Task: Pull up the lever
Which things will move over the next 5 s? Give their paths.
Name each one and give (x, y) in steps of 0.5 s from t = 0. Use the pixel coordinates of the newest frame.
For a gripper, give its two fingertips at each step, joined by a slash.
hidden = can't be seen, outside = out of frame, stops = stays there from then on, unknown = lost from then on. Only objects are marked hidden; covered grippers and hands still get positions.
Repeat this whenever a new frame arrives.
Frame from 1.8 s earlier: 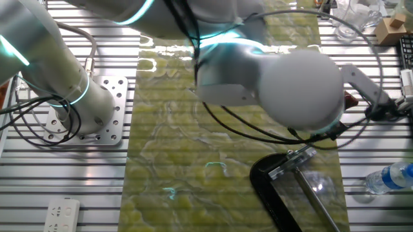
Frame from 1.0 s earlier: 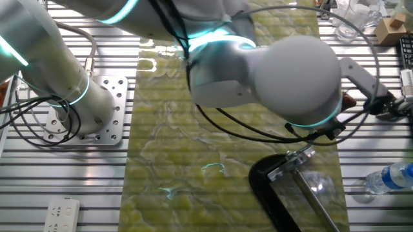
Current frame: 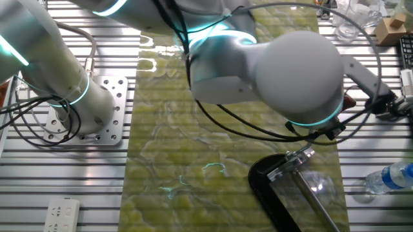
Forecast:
gripper: (319, 118)/(322, 121) (318, 117)/(321, 119) (318, 123)/(320, 126) (318, 124)/(326, 133) (312, 113)/(330, 134) (303, 104)/(321, 129) (298, 104)/(311, 126) (300, 112)/(303, 118) (313, 108)/(313, 108) (324, 102)/(324, 102) (330, 100)/(330, 100)

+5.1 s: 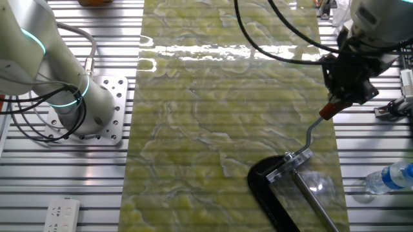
gripper: (332, 100)/(332, 100) (340, 97)/(340, 97) (340, 97)/(340, 97) (339, 98)/(339, 98) (338, 100)/(338, 100) (340, 100)/(340, 100) (343, 93)/(343, 93) (351, 89)/(351, 89) (355, 91)/(355, 91) (356, 92)/(356, 92) (355, 94)/(355, 94)

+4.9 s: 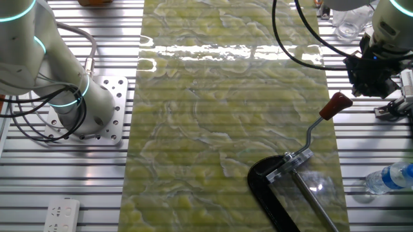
metal lever with red-brown handle: (323, 120) (323, 120) (323, 120) (323, 120) (323, 120) (322, 120) (321, 120) (318, 121) (315, 121) (309, 125) (303, 129)
gripper: (356, 94)/(356, 94) (354, 96)/(354, 96) (353, 97)/(353, 97) (351, 99)/(351, 99) (349, 98)/(349, 98) (348, 98)/(348, 98) (346, 97)/(346, 97) (340, 99)/(340, 99) (336, 103)/(336, 103) (324, 111)/(324, 111) (315, 117)/(315, 117)

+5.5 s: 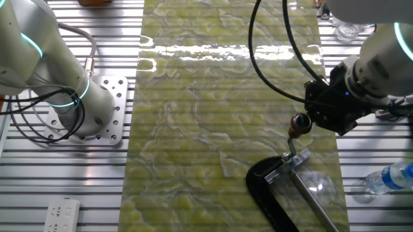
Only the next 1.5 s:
gripper: (307, 120)/(307, 120) (312, 112)/(312, 112) (326, 93)/(326, 93) (330, 84)/(330, 84)

